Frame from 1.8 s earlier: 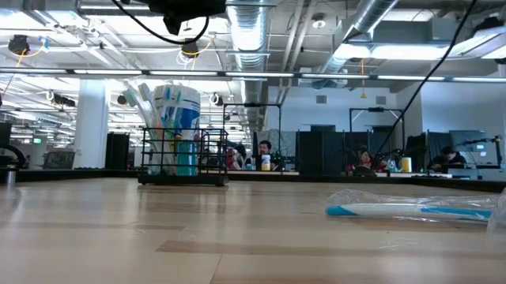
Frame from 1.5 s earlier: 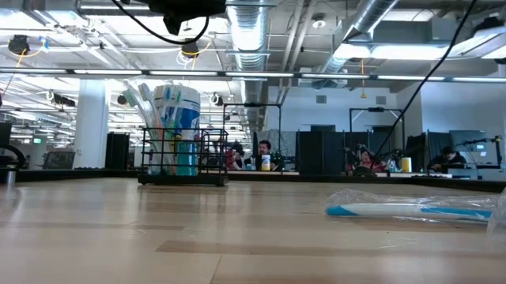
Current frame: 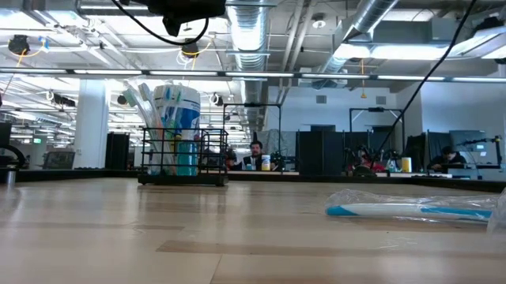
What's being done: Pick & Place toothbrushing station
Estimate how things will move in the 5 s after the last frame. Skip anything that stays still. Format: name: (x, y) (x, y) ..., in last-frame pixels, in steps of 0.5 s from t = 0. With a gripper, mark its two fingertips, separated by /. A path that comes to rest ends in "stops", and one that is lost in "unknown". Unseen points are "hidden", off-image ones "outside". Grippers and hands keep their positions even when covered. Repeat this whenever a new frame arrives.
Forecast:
small teal mouthwash bottle: hidden hidden hidden hidden (460, 159) (355, 136) (295, 109) (255, 94) (220, 93) (198, 95) (196, 101)
robot's left gripper: (225, 11)/(225, 5) (224, 11)/(225, 5) (224, 11)/(225, 5) (224, 11)/(225, 5) (224, 11)/(225, 5) (225, 10)/(225, 3) (225, 10)/(225, 3) (224, 6)/outside (224, 4)/outside outside outside
robot's right gripper: outside outside outside outside (438, 148)/(446, 151) (320, 118)/(326, 122) (270, 89)/(275, 94) (250, 65)/(254, 70) (222, 68)/(226, 73) (188, 73)/(192, 77) (190, 77)/(194, 81)

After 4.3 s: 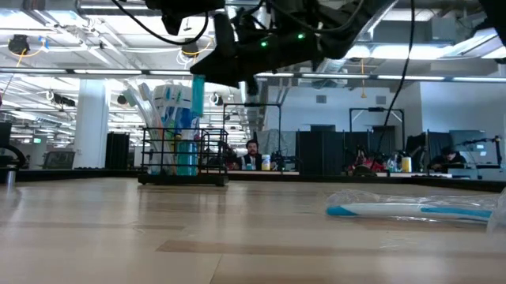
small teal mouthwash bottle: (198, 92) (196, 100) (197, 102) (194, 107) (194, 108) (195, 109) (196, 109) (197, 109) (198, 108) (197, 112) (196, 121)
robot's right gripper: (193, 70)/(197, 75) (190, 79)/(194, 83) (191, 80)/(195, 83) (187, 90)/(191, 93) (189, 88)/(193, 92) (190, 86)/(194, 89) (191, 88)/(194, 92) (191, 89)/(194, 92) (191, 86)/(195, 89) (192, 89)/(195, 92) (189, 101)/(193, 104)

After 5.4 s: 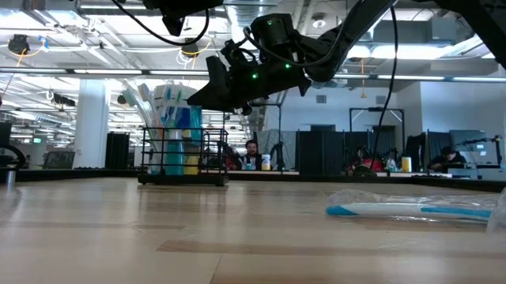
small teal mouthwash bottle: (196, 121) (196, 121) (188, 136) (187, 139) (187, 139) (187, 139) (187, 142) (191, 154) stops
robot's right gripper: (189, 101)/(193, 104) (189, 100)/(192, 103) (181, 118)/(185, 121) (180, 119)/(186, 122) (180, 119)/(186, 123) (180, 120)/(186, 123) (179, 119)/(185, 124) (179, 121)/(186, 125) (184, 106)/(190, 110) (195, 109)/(200, 113) (233, 92)/(236, 99)

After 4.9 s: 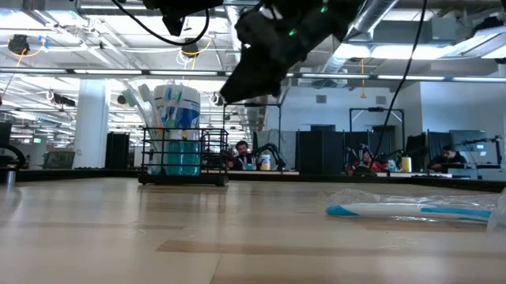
plastic-wrapped blue and white toothbrush: (431, 210) (431, 210) (431, 210) (431, 210) (431, 210) (431, 210) (431, 210) (429, 209) (430, 203) (464, 161) (454, 120)
robot's left gripper: (223, 1)/outside (223, 1)/outside (223, 1)/outside (223, 1)/outside (223, 1)/outside (223, 1)/outside (223, 1)/outside (223, 0)/outside (223, 0)/outside outside outside
robot's right gripper: (221, 93)/(225, 99) (298, 104)/(298, 114) (411, 110)/(404, 121) outside outside outside outside outside outside outside (470, 68)/(470, 68)

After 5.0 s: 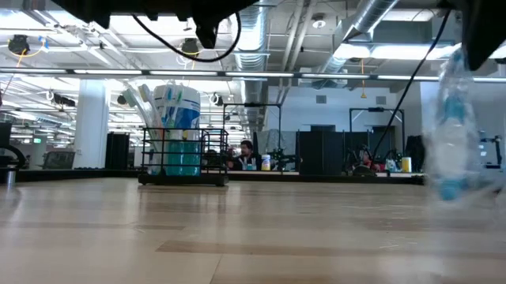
plastic-wrapped blue and white toothbrush: (454, 120) (410, 90) (378, 57) (359, 39) (348, 35) (338, 36) (331, 27) (331, 23) (321, 21) (279, 39) (251, 57)
robot's left gripper: outside (275, 3)/outside outside (321, 12)/outside (340, 15)/outside (341, 14)/outside (340, 8)/outside (339, 3)/(339, 2) (336, 1)/(335, 0) (288, 12)/(288, 12) (241, 34)/(241, 34)
robot's right gripper: (470, 68)/(470, 68) (418, 39)/(418, 39) (379, 11)/(379, 11) outside outside outside outside outside outside outside outside

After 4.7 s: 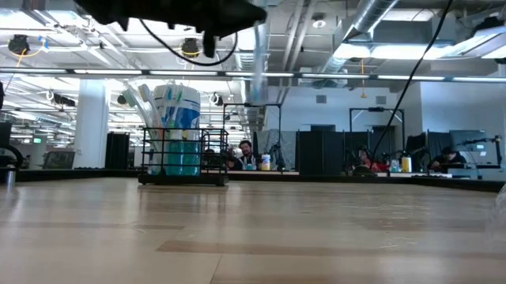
plastic-wrapped blue and white toothbrush: (259, 49) (245, 62) (232, 75) (223, 86) (219, 92) (215, 98) (213, 104) (213, 108) (214, 108) (216, 118) (219, 134)
robot's left gripper: (265, 18)/(266, 17) (237, 37)/(237, 37) (231, 50)/(232, 49) (223, 62)/(223, 61) (221, 64)/(221, 64) (214, 73)/(215, 73) (215, 77)/(216, 77) (216, 81)/(219, 81) stops
robot's right gripper: outside outside (345, 10)/(347, 9) (338, 19)/(341, 17) (337, 19)/(340, 17) (336, 18)/(339, 17) (333, 22)/(336, 20) stops

